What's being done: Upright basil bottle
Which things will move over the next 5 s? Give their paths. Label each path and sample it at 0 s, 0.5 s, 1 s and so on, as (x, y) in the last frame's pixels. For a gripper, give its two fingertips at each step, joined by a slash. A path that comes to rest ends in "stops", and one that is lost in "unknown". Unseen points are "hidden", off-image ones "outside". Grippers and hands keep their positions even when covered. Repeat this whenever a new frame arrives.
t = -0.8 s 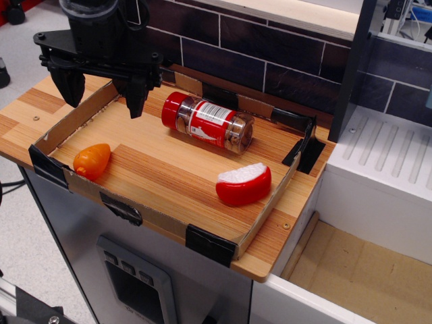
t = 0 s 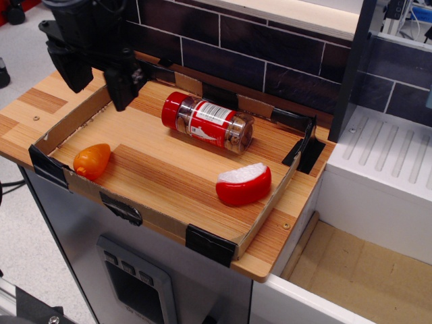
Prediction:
basil bottle with red cap: (207, 122) (207, 122) (207, 122) (207, 122) (207, 122) (207, 123) (206, 124) (206, 125) (205, 127) (201, 116) (195, 101)
black gripper: (77, 92)/(121, 111) (119, 91)/(140, 118) (149, 88)/(153, 120) (164, 84)/(158, 113) (178, 80)/(162, 107) (184, 84)/(164, 111) (184, 94)/(163, 122) (183, 103)/(163, 131) (180, 111)/(163, 136) (178, 92)/(162, 117) (178, 70)/(162, 94)

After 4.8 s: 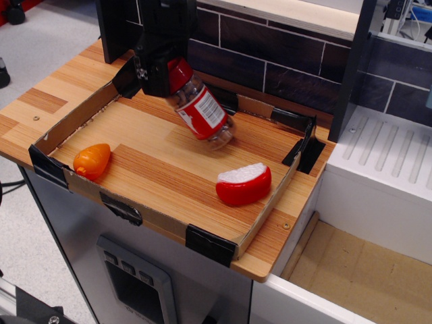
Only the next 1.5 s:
basil bottle with red cap: (198, 103) (191, 98) (184, 92) (187, 98)
black gripper: (177, 72)/(161, 96) (181, 67)/(164, 91) (184, 62)/(168, 86) (193, 66)/(178, 90)

